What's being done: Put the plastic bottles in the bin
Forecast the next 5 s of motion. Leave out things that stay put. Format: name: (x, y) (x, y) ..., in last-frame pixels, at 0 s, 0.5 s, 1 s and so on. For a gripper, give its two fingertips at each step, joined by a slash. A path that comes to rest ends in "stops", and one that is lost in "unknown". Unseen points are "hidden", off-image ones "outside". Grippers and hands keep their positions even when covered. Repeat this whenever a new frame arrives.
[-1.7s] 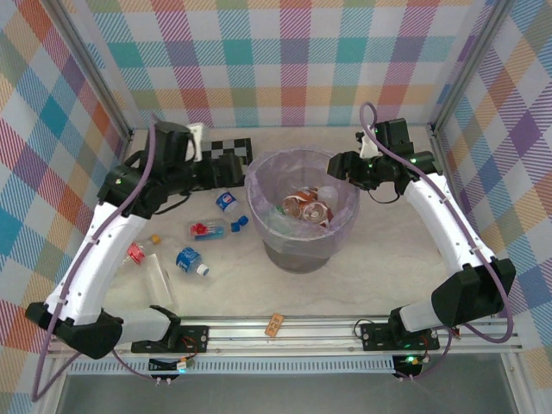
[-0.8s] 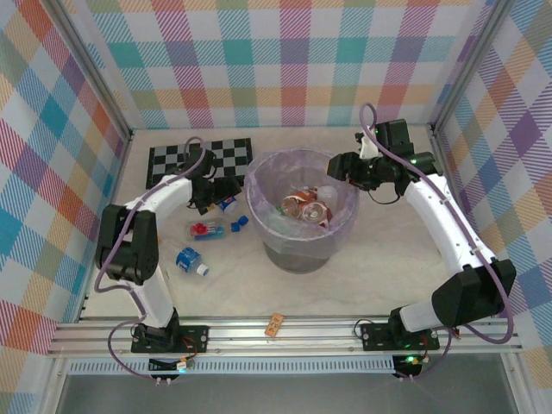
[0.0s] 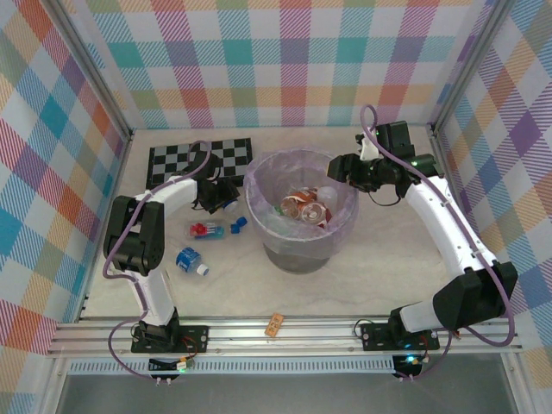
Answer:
Pepsi bottle with blue cap: (228, 204) (221, 176) (214, 148) (290, 159) (302, 170) (309, 180) (315, 189) stops
blue-label bottle with white cap: (187, 258) (187, 258) (187, 258) (187, 258) (187, 258) (187, 258) (187, 258) (187, 258) (187, 258) (187, 257) (180, 229)
robot's left gripper: (222, 206)/(235, 197) (221, 184)/(233, 176) (204, 145)/(218, 139) (282, 152)/(295, 151) (301, 182)/(321, 182) (286, 170)/(311, 172) (234, 162)/(264, 164) (173, 226)/(204, 217) (174, 266)/(200, 247) (183, 269)/(200, 253) (176, 259)/(191, 245)
robot's right gripper: (327, 173)/(341, 179) (324, 171)/(345, 179) (337, 166)/(362, 175) (340, 167)/(366, 176) (347, 167)/(373, 176) (346, 167)/(371, 177) (344, 165)/(368, 171) stops

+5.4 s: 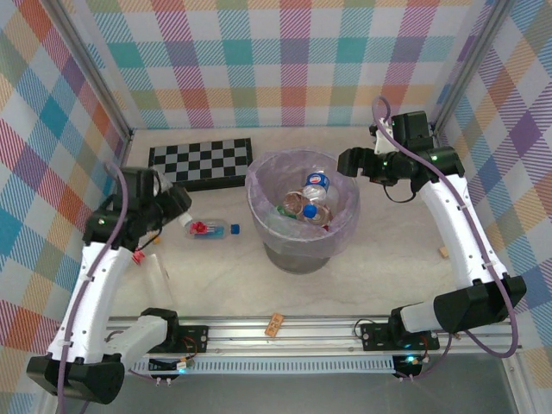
blue-label bottle with white cap: (171, 197) (226, 141) (291, 170) (287, 181) (279, 196) stops
robot's left gripper: (165, 211)/(183, 200) (219, 156)/(239, 158) (278, 175)/(295, 184) (274, 177)/(298, 191) (283, 172)/(297, 180) (285, 191)/(297, 197) (285, 182)/(299, 188) (298, 184)/(309, 187) (296, 181)/(312, 185) (194, 166)/(225, 162) (178, 234)/(199, 211)
robot's right gripper: (340, 166)/(364, 172) (347, 174)/(364, 179) (347, 180)/(361, 184) (347, 180)/(360, 185) (346, 180)/(359, 185) (346, 180)/(359, 184) (346, 179)/(359, 183) (345, 178)/(359, 182) (344, 175)/(358, 180) stops

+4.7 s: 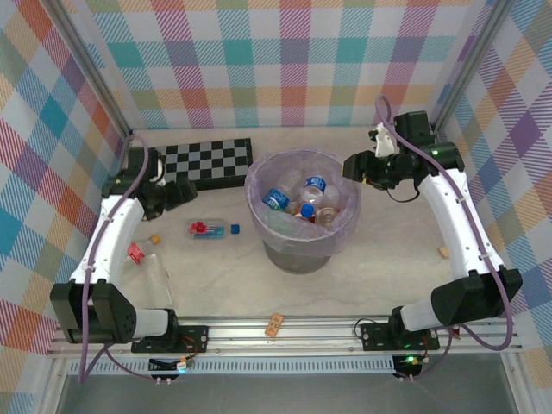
red-flower label bottle with blue cap: (211, 229) (214, 227) (216, 225) (212, 221) (197, 190) (213, 142) (276, 158) (280, 174) (285, 182) stops
robot's left gripper: (165, 208)/(191, 195) (188, 235)/(204, 210) (207, 236)/(221, 212) (209, 230)/(219, 216) (193, 190)/(206, 180) (202, 133)/(217, 133) (285, 151)/(297, 158) (276, 173)/(287, 181) (278, 160)/(294, 173) (285, 170)/(294, 175) (282, 164)/(295, 173)

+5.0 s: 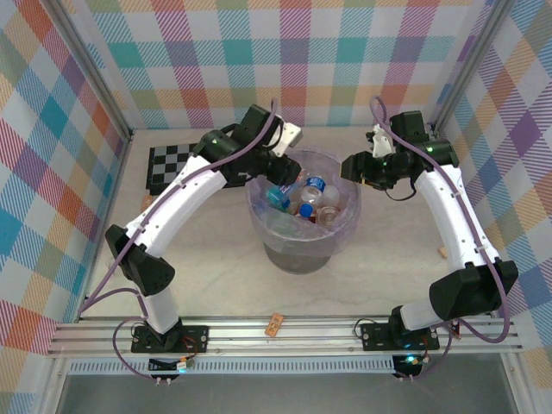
red-label bottle with yellow cap: (133, 254) hidden (133, 254) (133, 254) (133, 254) (133, 254) (133, 254) (133, 254) (134, 234) (153, 205) (183, 179)
robot's left gripper: (281, 165)/(295, 173) (265, 150)/(284, 160) (199, 169)/(224, 171) (148, 213)/(178, 199) (123, 246)/(136, 215) (125, 268)/(123, 238) (132, 271)/(125, 246) (131, 265)/(127, 249) (127, 251)/(126, 236) (152, 212)/(161, 200) (190, 195)/(200, 187)
robot's right gripper: (342, 175)/(356, 180) (340, 170)/(357, 176) (341, 164)/(358, 169) (341, 163)/(358, 168) (340, 166)/(357, 171) (340, 166)/(357, 172) (340, 167)/(357, 172) (340, 167)/(357, 172) (340, 167)/(357, 173) (343, 163)/(360, 169) (346, 163)/(363, 168)

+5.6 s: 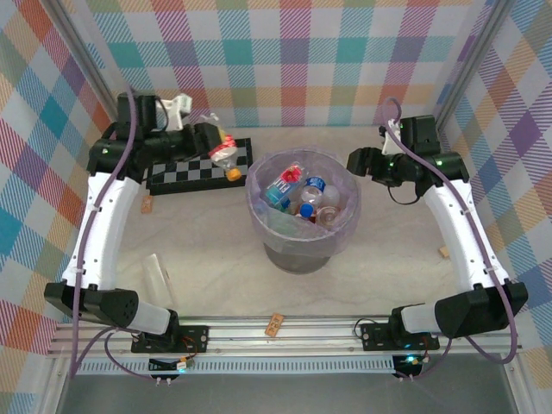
Pepsi bottle with blue cap: (313, 191) (313, 191) (308, 191) (306, 191) (306, 191) (302, 191) (301, 191) (320, 194) (336, 196) (318, 193) (291, 189)
blue-label bottle with white cap: (280, 198) (280, 198) (280, 198) (280, 198) (280, 198) (279, 199) (279, 199) (298, 202) (314, 201) (296, 200) (270, 198)
red-flower label bottle with blue cap: (285, 185) (284, 185) (283, 185) (282, 185) (282, 184) (280, 182) (279, 181) (302, 182) (319, 181) (298, 180) (269, 178)
red-label bottle with yellow cap: (220, 148) (293, 161) (319, 181) (325, 190) (327, 189) (325, 189) (325, 188) (345, 195) (361, 199) (342, 193) (315, 185)
bin with purple liner: (303, 209) (303, 209) (303, 209) (303, 209) (303, 209) (303, 209) (303, 209) (319, 211) (334, 214) (317, 210) (292, 206)
robot's left gripper: (211, 143)/(222, 138) (283, 155)/(296, 154) (318, 179)/(331, 181) (319, 182)/(335, 185) (292, 157)/(317, 161) (237, 172)/(258, 169) (251, 178)/(265, 174) (277, 176)/(284, 174) (301, 171)/(311, 170) (265, 157)/(293, 151) (149, 202)/(181, 187)
robot's right gripper: (350, 164)/(368, 171) (375, 164)/(392, 174) (372, 166)/(388, 177) (373, 159)/(390, 170) (333, 156)/(351, 159) (314, 175)/(332, 175) (339, 160)/(360, 162) (374, 176)/(390, 183) (387, 195)/(403, 202) (375, 206)/(383, 210) (332, 190)/(342, 194)

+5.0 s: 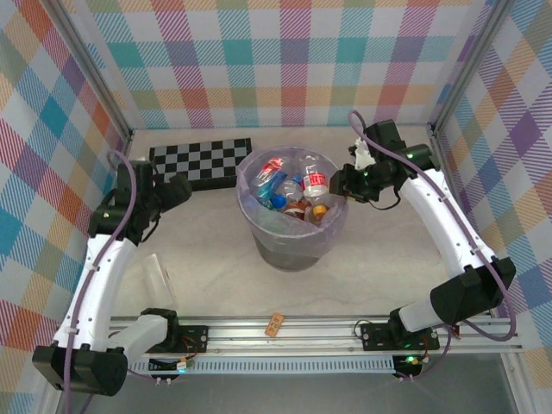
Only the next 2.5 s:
robot's left gripper: (150, 201)/(181, 186) (150, 233)/(180, 220) (164, 216)/(193, 208) (168, 207)/(197, 202) stops
robot's right gripper: (332, 191)/(342, 194) (371, 180)/(405, 185) (375, 207)/(406, 210) (370, 198)/(400, 201) stops

